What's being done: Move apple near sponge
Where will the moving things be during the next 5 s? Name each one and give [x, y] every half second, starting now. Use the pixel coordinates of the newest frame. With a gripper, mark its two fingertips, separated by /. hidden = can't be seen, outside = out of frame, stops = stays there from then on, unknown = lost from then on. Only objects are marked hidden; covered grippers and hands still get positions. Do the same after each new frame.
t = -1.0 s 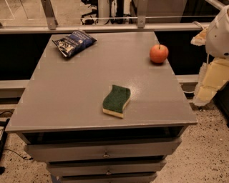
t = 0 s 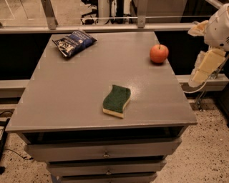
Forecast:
robot gripper: [192, 84]/[189, 32] [182, 73]/[186, 30] [172, 67]/[184, 32] [163, 64]/[179, 37] [157, 63]/[172, 41] [153, 63]/[164, 45] [152, 60]/[160, 45] [152, 57]/[159, 43] [152, 54]/[157, 41] [152, 56]/[156, 42] [152, 65]/[156, 48]

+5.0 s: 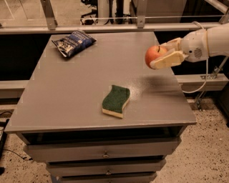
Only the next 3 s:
red apple: [156, 57] [152, 70] [147, 81] [145, 83] [142, 85] stops
robot gripper: [152, 65]/[156, 48] [149, 79]/[151, 61] [145, 90]/[146, 71] [142, 93]/[143, 73] [139, 95]/[140, 75] [144, 97]/[144, 69] [160, 94]/[160, 55]

